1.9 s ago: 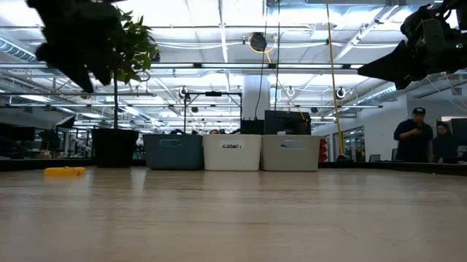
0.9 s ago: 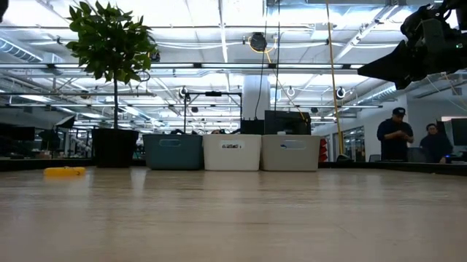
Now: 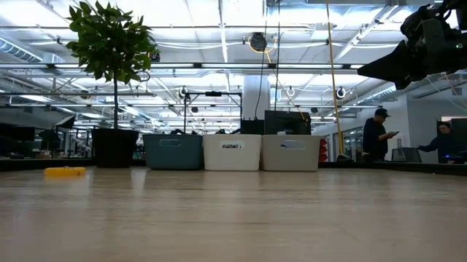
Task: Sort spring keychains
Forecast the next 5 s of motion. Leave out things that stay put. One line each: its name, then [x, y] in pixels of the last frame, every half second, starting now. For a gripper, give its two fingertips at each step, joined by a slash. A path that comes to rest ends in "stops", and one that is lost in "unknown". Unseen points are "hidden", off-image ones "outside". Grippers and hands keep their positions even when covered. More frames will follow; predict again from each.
light green spring keychain: hidden hidden hidden hidden [200, 65] [217, 102] [231, 132] [229, 143] hidden hidden hidden
robot's left gripper: outside outside outside [173, 47]/[173, 47] [199, 59]/[199, 59] [218, 94]/[218, 94] [232, 125]/[232, 125] [230, 142]/[230, 142] [233, 138]/[236, 141] [228, 132]/[235, 140] [205, 106]/[211, 114]

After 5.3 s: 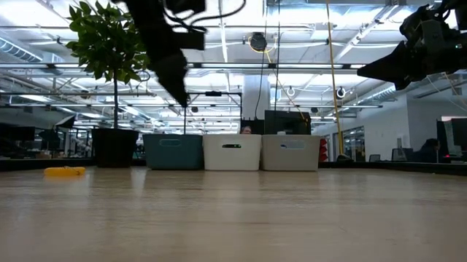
yellow spring keychain: [64, 172] [64, 172] [64, 172] [64, 172] [64, 172] [65, 172] [108, 156] [140, 122] [155, 123] [166, 133] [178, 143]
robot's left gripper: [182, 98]/[187, 105] [142, 96]/[145, 96] [88, 111]/[93, 109] [60, 144]/[67, 145] [58, 172]/[61, 176] [57, 175]/[58, 176] [109, 160]/[110, 160] [139, 127]/[139, 127] [183, 102]/[183, 102] [189, 115]/[189, 115] [179, 147]/[179, 147]

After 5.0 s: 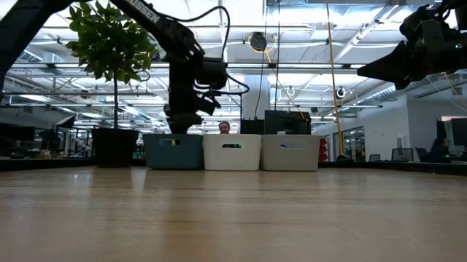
yellow spring keychain: hidden hidden hidden hidden hidden hidden hidden hidden hidden [16, 180] [78, 153]
robot's left gripper: [179, 147]/[179, 147] [177, 146]/[180, 150] [175, 126]/[182, 138] [181, 90]/[191, 101] [150, 65]/[161, 78] [94, 71]/[104, 72] [26, 110]/[30, 92] outside outside outside [99, 145]/[99, 146]

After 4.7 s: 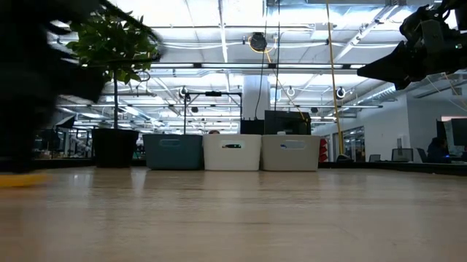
yellow spring keychain: [16, 180] [120, 135] [160, 111] [178, 100] [188, 97] [188, 132] hidden hidden hidden hidden hidden
robot's left gripper: [16, 180]/[16, 180] [125, 135]/[125, 135] [164, 109]/[164, 109] [182, 99]/[182, 99] [190, 97]/[190, 97] [189, 131]/[189, 131] [182, 127]/[185, 129] [183, 95]/[193, 101] [181, 85]/[190, 91] [162, 86]/[166, 81] [133, 86]/[131, 77]

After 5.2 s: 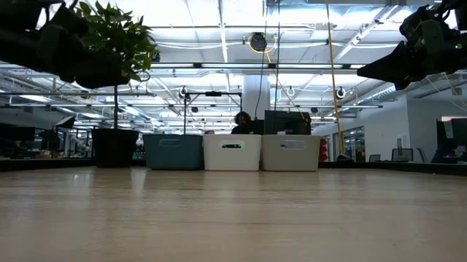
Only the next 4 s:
robot's left gripper: [130, 80]/[122, 70] [121, 74]/[111, 63] [123, 70]/[109, 58] [127, 81]/[114, 75] [128, 76]/[116, 69] stops

